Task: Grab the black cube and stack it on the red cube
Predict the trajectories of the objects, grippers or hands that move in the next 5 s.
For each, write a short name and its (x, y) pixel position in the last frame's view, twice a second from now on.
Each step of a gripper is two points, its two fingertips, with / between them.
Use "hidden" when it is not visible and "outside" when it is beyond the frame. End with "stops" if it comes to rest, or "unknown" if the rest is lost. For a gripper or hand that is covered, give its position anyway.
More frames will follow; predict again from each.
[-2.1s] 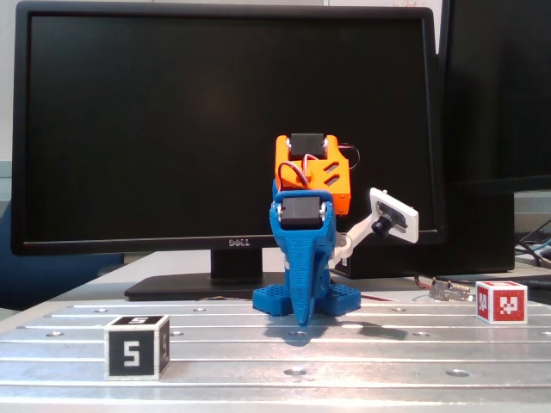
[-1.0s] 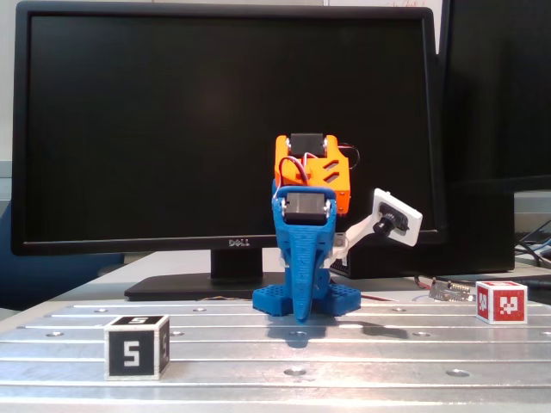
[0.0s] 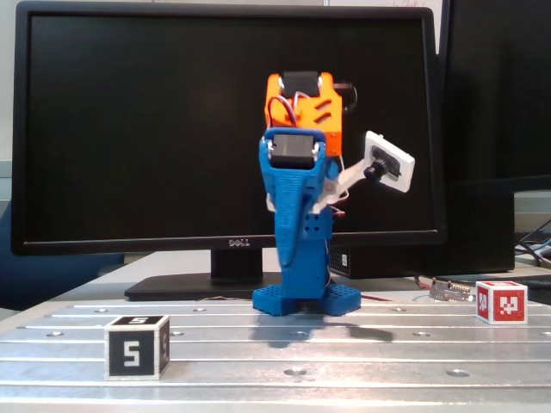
blue gripper: (285, 266)/(286, 263) (208, 270)/(210, 268) (160, 287)/(163, 284) (138, 303)/(145, 295) (125, 311)/(138, 297) (124, 328)/(140, 307) (134, 350)/(149, 325) (140, 368)/(154, 339) (126, 369)/(145, 337) (128, 374)/(147, 344) (134, 384)/(150, 353)

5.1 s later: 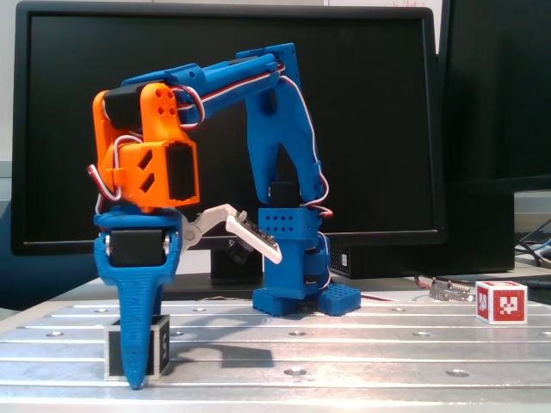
black cube marked 5: (137, 347) (138, 346) (137, 342) (134, 336) (159, 304) (257, 280) (389, 277) (473, 261) (497, 246) stops
blue gripper: (135, 386)/(151, 354) (139, 382)/(152, 354) (138, 376)/(150, 350) (135, 369)/(148, 344) (164, 333)/(167, 311) (291, 312)/(250, 291) (430, 305)/(366, 288) (508, 285)/(442, 273) (528, 264)/(465, 259) (523, 259)/(467, 258) (521, 256)/(470, 259)

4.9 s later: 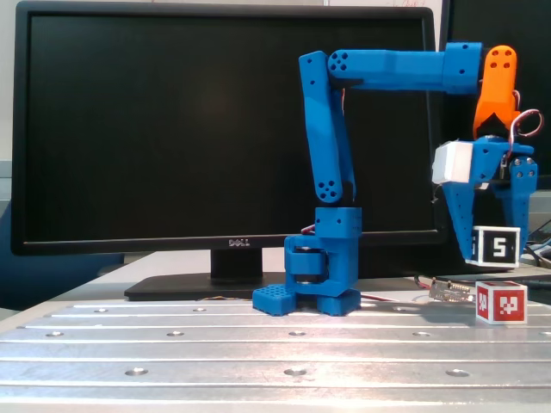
black cube marked 5: (492, 247) (501, 251) (499, 257) (498, 258) (498, 258) (499, 259) (500, 260) (501, 266) stops
blue gripper: (519, 256)/(467, 258) (529, 259)/(478, 264) (525, 267)/(475, 269) (524, 268)/(474, 270) (524, 268)/(474, 270) (526, 268)/(476, 271) (527, 269)/(477, 273) (528, 274)/(477, 276) (528, 274)/(477, 276) (541, 275)/(476, 276) (548, 257)/(470, 259)

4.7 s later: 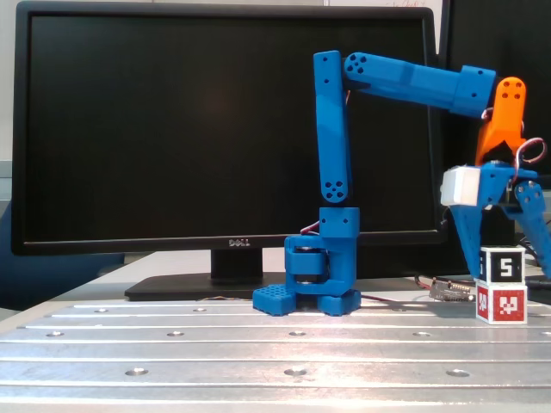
blue gripper: (549, 275)/(475, 276) (548, 244)/(466, 247) (474, 248)/(417, 249) (401, 251)/(368, 251) (328, 254)/(319, 253) (302, 276)/(299, 274) (280, 293)/(282, 290) (277, 294)/(279, 292) (280, 305)/(282, 303) (282, 320)/(284, 317) (284, 330)/(286, 327)

